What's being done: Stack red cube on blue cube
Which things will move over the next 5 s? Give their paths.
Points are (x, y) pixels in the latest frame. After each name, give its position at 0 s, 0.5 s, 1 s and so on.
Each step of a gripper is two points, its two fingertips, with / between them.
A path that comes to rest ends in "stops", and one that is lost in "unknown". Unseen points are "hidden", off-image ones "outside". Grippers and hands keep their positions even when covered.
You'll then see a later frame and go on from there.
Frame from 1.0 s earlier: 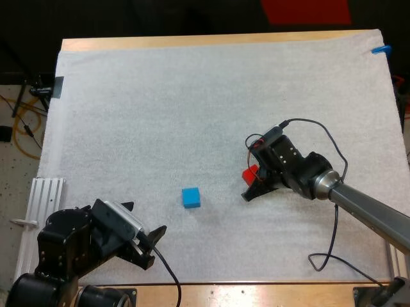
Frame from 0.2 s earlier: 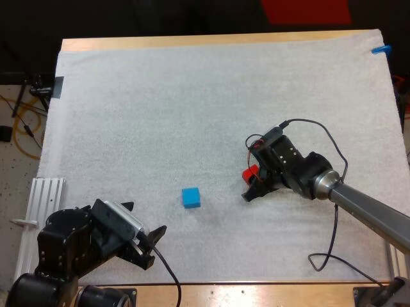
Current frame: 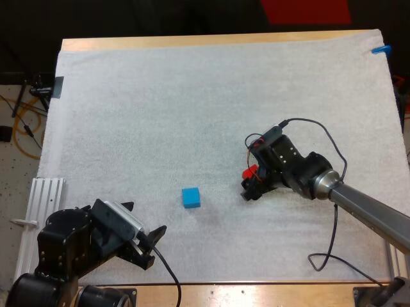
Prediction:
red cube: (252, 175) (252, 173) (242, 172) (220, 177) (197, 183) (191, 193) stops
robot's left gripper: (133, 208)/(163, 226) (133, 208)/(163, 226) (133, 208)/(163, 226) (133, 209)/(163, 226) (132, 211)/(163, 228) (132, 211)/(163, 228) (132, 211)/(163, 228) (132, 211)/(163, 228) (134, 192)/(165, 210) (102, 149)/(136, 155) (92, 143)/(129, 150)
robot's right gripper: (248, 185)/(266, 158) (248, 187)/(263, 165) (244, 165)/(253, 151) (231, 182)/(238, 165) (195, 190)/(200, 173) (189, 204)/(193, 187) (190, 202)/(195, 185) (188, 203)/(194, 180) (195, 173)/(206, 148) (302, 89)/(327, 75) (408, 85)/outside

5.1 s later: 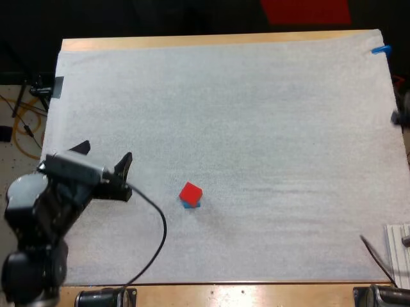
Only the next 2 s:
robot's left gripper: (90, 145)/(127, 153) (80, 194)/(122, 207) (91, 228)/(130, 238) (81, 216)/(121, 222) (89, 217)/(127, 222)
robot's right gripper: (409, 98)/outside (385, 174)/outside (384, 211)/outside (375, 212)/(407, 203) (373, 214)/(404, 205)

